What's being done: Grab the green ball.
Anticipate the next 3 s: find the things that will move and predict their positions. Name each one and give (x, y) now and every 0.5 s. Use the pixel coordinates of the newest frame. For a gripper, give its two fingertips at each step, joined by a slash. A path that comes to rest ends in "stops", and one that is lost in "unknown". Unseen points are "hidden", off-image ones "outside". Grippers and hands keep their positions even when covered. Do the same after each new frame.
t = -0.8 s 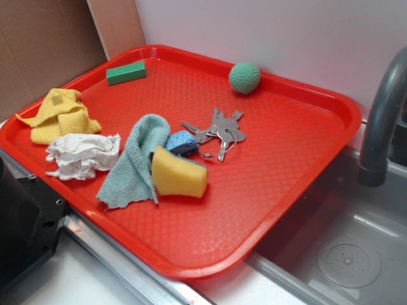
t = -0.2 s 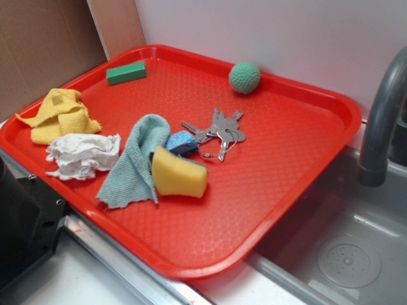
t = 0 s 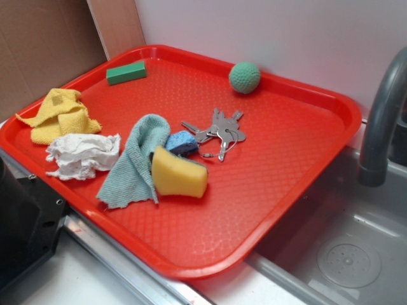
robot's right gripper: outside (32, 10)/(61, 14) (117, 21)/(147, 35) (185, 48)/(214, 66) (218, 66)/(247, 85) (233, 86)/(255, 102) (226, 81)/(238, 90)

